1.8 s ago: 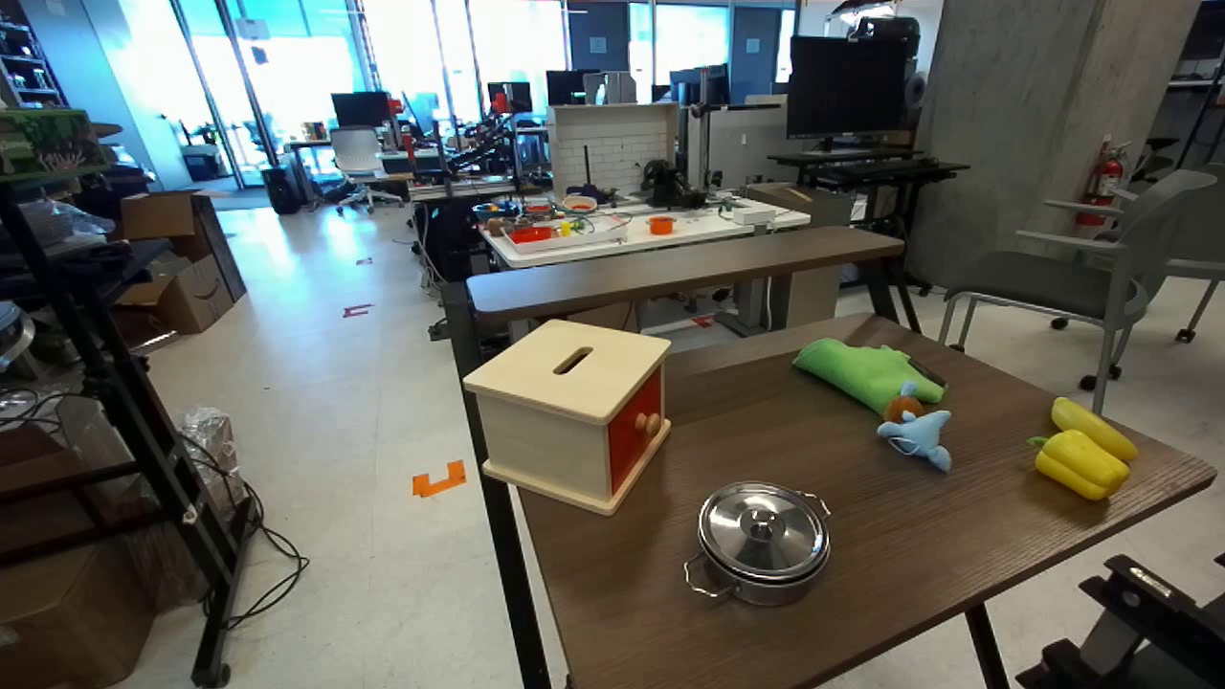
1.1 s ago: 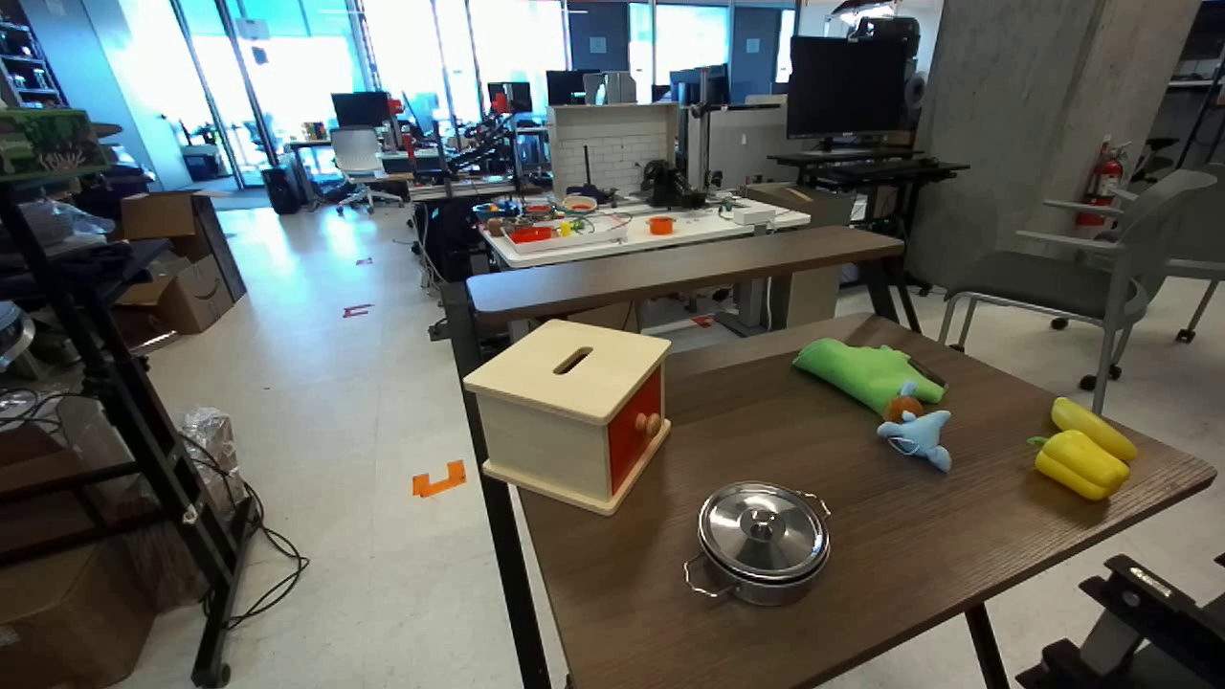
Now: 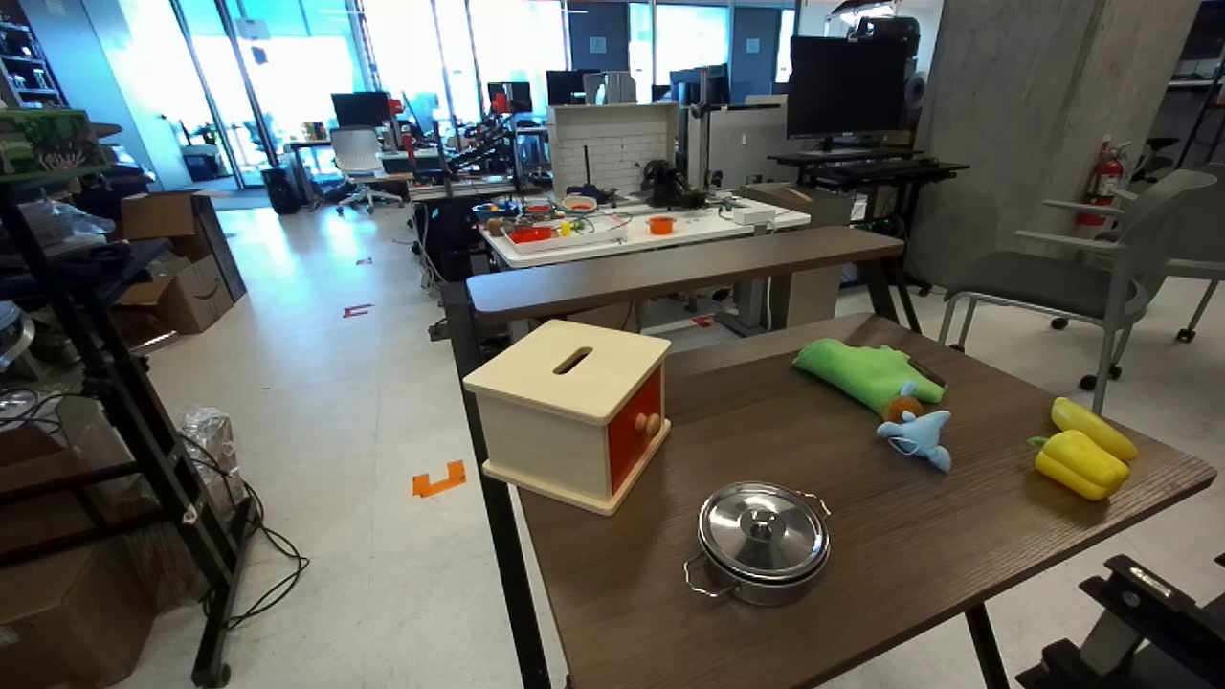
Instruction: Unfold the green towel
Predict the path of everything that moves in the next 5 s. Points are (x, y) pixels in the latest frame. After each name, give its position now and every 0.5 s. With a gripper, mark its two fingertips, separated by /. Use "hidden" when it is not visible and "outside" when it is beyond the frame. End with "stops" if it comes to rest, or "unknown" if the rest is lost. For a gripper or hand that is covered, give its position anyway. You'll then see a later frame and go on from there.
gripper: outside outside outside (1199, 128)/(1119, 138) (1161, 221)/(1080, 231) (1120, 285)/(1043, 292) (1060, 335)/(988, 347) (1012, 360)/(950, 383) (977, 371)/(928, 391) (952, 374)/(937, 380) (941, 357)/(940, 357)

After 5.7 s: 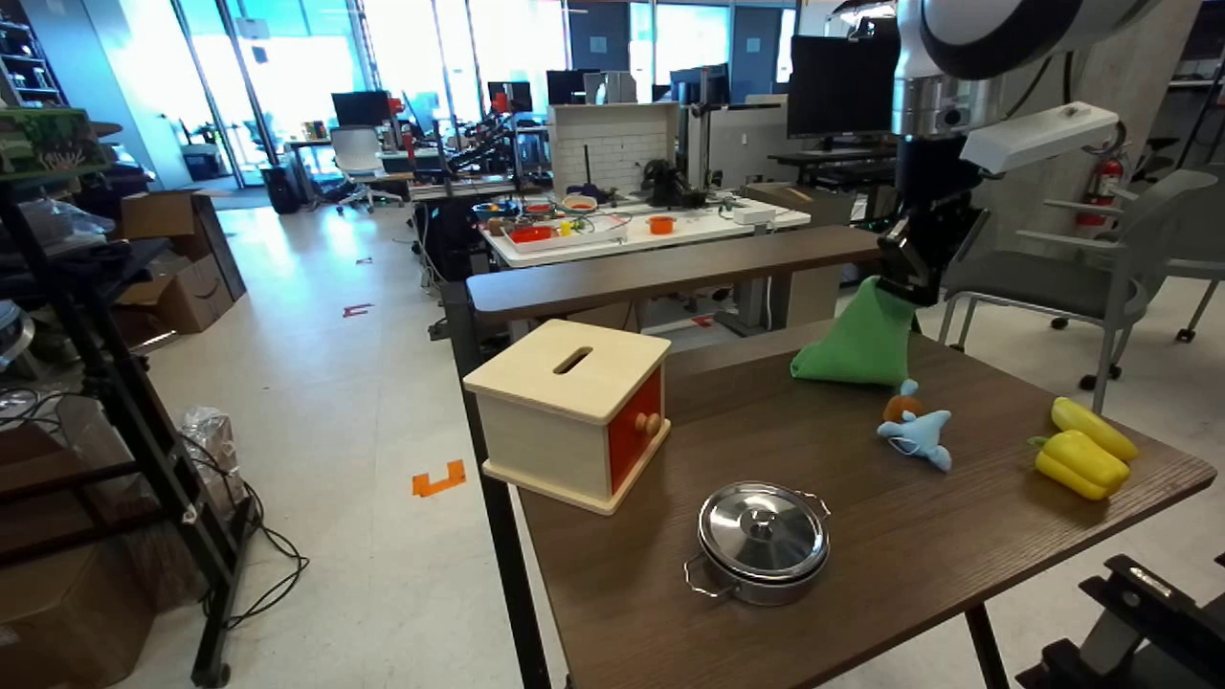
green towel: (861, 341) (843, 365) (833, 378) (817, 395) stops
gripper: (926, 303)/(925, 303) (892, 358)/(891, 358) (851, 398)/(850, 399) (812, 443)/(811, 444) (812, 441)/(798, 458) (812, 405)/(780, 442) (823, 319)/(787, 350) (897, 271)/(853, 288) (916, 298)/(867, 309) (919, 340)/(867, 351) (916, 351)/(869, 360)

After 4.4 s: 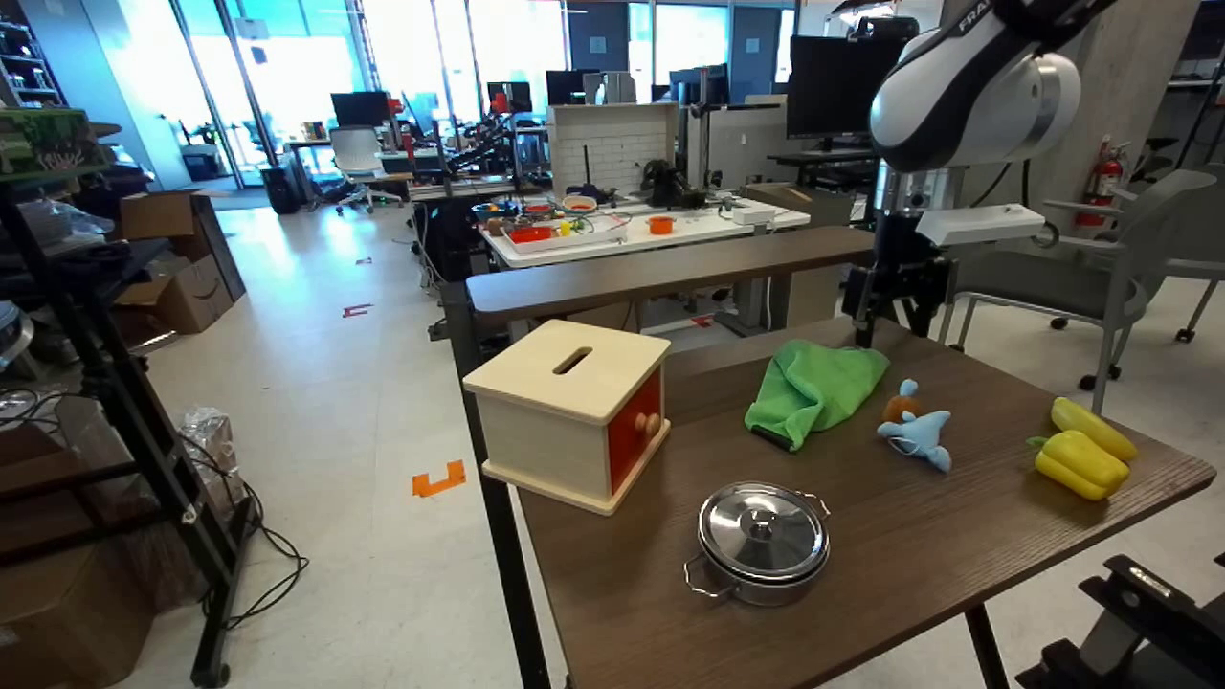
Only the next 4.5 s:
gripper: (919, 336)/(867, 347) (919, 347)/(867, 357) (910, 356)/(867, 364) (892, 358)/(881, 360) (879, 345)/(878, 345) (866, 304)/(865, 305) (846, 346)/(845, 346) (834, 383)/(833, 384) (836, 401)/(833, 403) (836, 387)/(813, 408)

